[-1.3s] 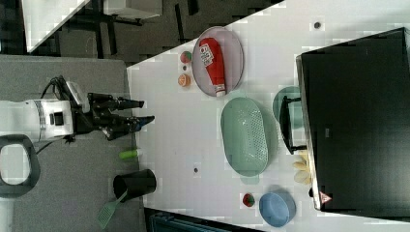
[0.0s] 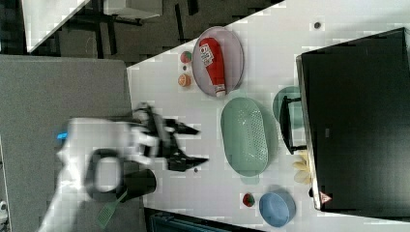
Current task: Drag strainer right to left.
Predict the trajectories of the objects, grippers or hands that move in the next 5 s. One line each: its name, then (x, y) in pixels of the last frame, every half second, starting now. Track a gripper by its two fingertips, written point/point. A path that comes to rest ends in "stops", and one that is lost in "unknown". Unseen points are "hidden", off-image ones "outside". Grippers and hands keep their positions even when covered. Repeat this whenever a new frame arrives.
green oval strainer: (248, 137) (248, 137) (244, 138) (237, 139) (228, 138) (218, 138) (202, 141) (193, 141) (184, 141) (172, 146) (170, 146)
black robot gripper: (200, 132)/(209, 160) (218, 125)/(224, 153) (229, 126)/(234, 154) (234, 131)/(237, 161) (226, 131)/(229, 158) (216, 132)/(219, 156) (200, 134)/(205, 158) (191, 133)/(194, 156) (182, 132)/(184, 153) (171, 139)/(172, 158) (166, 139)/(167, 159)

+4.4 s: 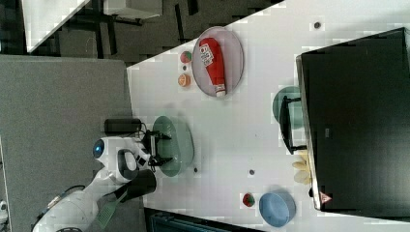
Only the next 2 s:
black robot gripper: (172, 138)/(173, 158) (167, 139)/(168, 159) (161, 140)/(164, 160) (158, 128)/(167, 152) (155, 111)/(174, 142)

